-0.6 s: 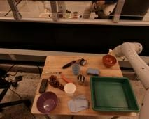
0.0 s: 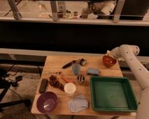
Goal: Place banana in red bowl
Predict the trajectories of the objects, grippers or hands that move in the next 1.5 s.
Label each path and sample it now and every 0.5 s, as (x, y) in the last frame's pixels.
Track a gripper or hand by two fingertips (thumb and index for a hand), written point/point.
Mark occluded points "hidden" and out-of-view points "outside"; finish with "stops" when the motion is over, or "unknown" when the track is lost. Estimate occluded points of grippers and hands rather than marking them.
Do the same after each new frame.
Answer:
human hand: outside (73, 10)/(71, 9) (65, 18)/(62, 17) (64, 18)/(61, 18)
robot's right gripper: (110, 54)/(110, 53) (109, 54)/(110, 53) (108, 58)/(111, 49) (108, 60)/(111, 47)

